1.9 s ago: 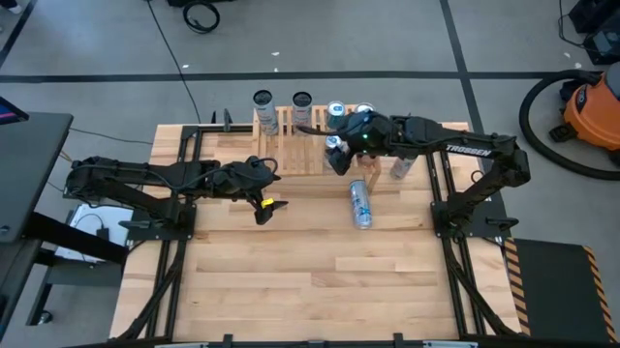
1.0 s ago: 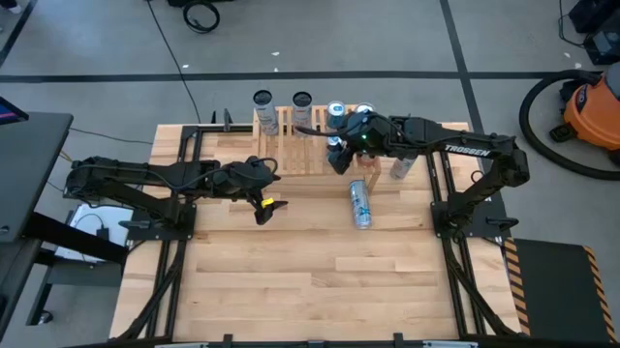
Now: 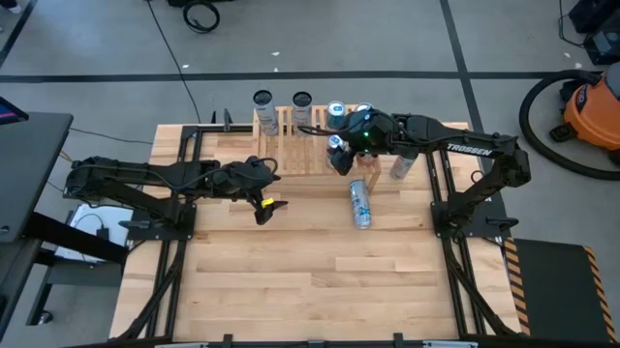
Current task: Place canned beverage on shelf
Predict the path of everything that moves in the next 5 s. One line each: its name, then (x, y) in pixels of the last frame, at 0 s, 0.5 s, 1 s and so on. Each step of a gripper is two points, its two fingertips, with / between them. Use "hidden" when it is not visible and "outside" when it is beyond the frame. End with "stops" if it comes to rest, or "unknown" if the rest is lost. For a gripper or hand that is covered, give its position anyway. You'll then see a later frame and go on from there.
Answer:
robot's right gripper: (328, 151)/(340, 136) (324, 146)/(336, 130) (318, 158)/(325, 141) (342, 191)/(349, 172) (350, 210)/(360, 192) (354, 207)/(370, 198) (357, 203)/(375, 198) (356, 205)/(374, 201) (355, 209)/(372, 206) (352, 216)/(368, 211) (353, 217)/(365, 210)

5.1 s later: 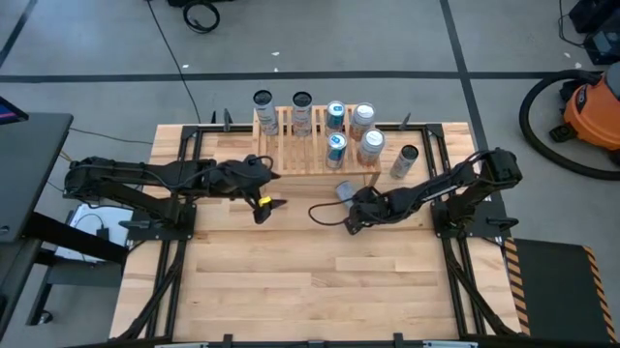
tall light blue can with black end: (353, 203) (331, 212) (312, 210) (310, 198) (318, 184) (322, 186) (321, 193) (316, 195) (310, 206) (304, 231) (297, 255)
robot's left gripper: (280, 178)/(287, 201) (283, 177)/(292, 198) (286, 179)/(294, 200) (293, 175)/(299, 198) (301, 172)/(303, 196) (315, 173)/(314, 199) (319, 181)/(311, 210) (322, 178)/(314, 207) (334, 183)/(325, 213) (334, 181)/(326, 209) (325, 175)/(321, 195)
robot's right gripper: (352, 217)/(364, 210) (335, 228)/(343, 217) (312, 230)/(315, 217) (309, 218)/(311, 204) (312, 205)/(313, 189) (315, 208)/(312, 190) (316, 216)/(311, 197) (314, 214)/(310, 196) (310, 222)/(305, 203) (311, 226)/(306, 206) (310, 228)/(304, 201)

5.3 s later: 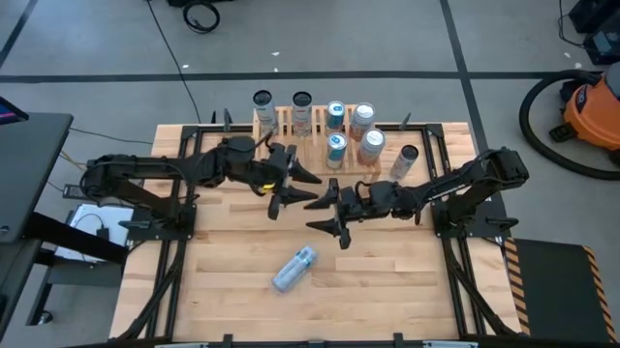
tall light blue can with black end: (294, 270) (290, 275) (287, 278) (286, 278) (287, 278) (287, 278) (286, 278) (282, 277) (278, 280) stops
robot's left gripper: (322, 183)/(319, 196) (305, 183)/(303, 195) (275, 172)/(273, 184) (267, 172)/(265, 184) stops
robot's right gripper: (306, 224)/(303, 208) (316, 254)/(310, 242) (314, 254)/(308, 236) (315, 266)/(305, 239) (305, 280)/(293, 256) (299, 284)/(286, 262) (303, 280)/(290, 259) (302, 278)/(292, 262) (298, 281)/(288, 266) (301, 284)/(291, 267) (297, 286)/(287, 268)

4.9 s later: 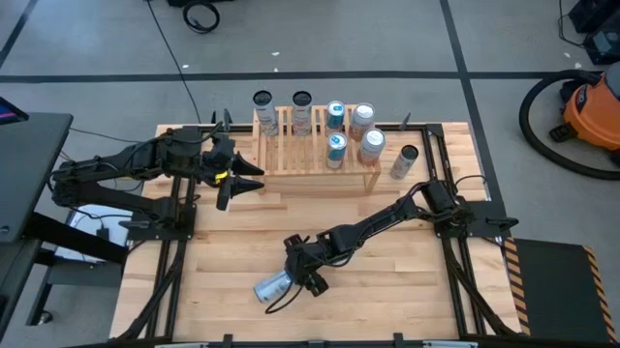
tall light blue can with black end: (277, 283) (277, 282) (277, 280) (275, 274) (273, 267) (272, 256) (276, 228) (282, 219) (284, 224) (284, 224) (285, 203)
robot's left gripper: (264, 173)/(264, 185) (264, 174)/(264, 185) (264, 174)/(264, 185) (265, 174)/(265, 185) (263, 176)/(263, 187) (263, 175)/(264, 186) (268, 163)/(267, 176) (267, 149)/(269, 162) (267, 149)/(269, 161) (267, 147)/(269, 161) (266, 139)/(270, 166)
robot's right gripper: (297, 285)/(286, 266) (298, 290)/(288, 272) (297, 281)/(288, 263) (294, 281)/(288, 264) (293, 273)/(288, 257) (289, 265)/(284, 247) (295, 235)/(293, 213) (302, 229)/(301, 206) (304, 234)/(302, 210) (304, 234)/(302, 210) (304, 228)/(303, 205)

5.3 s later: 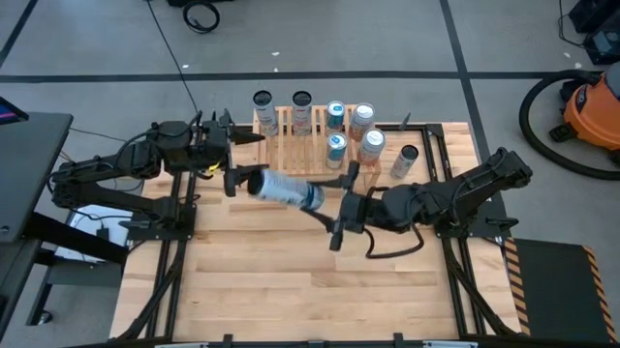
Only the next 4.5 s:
tall light blue can with black end: (286, 189) (288, 162) (294, 155) (285, 161) (278, 169) (275, 171) (274, 170) (273, 168) (271, 159) (269, 151)
robot's left gripper: (266, 139)/(270, 165) (276, 130)/(280, 157) (279, 142)/(271, 174) (283, 149)/(270, 184) (285, 152)/(271, 187) (284, 158)/(275, 182) (284, 153)/(275, 176) (287, 158)/(278, 180) (286, 149)/(282, 168) (280, 135)/(281, 152)
robot's right gripper: (301, 209)/(307, 185) (301, 185)/(310, 162) (305, 176)/(316, 151) (298, 179)/(307, 154) (287, 193)/(294, 168) (287, 194)/(293, 170) (287, 191)/(296, 165) (289, 184)/(299, 157) (315, 186)/(328, 157) (336, 176)/(349, 148)

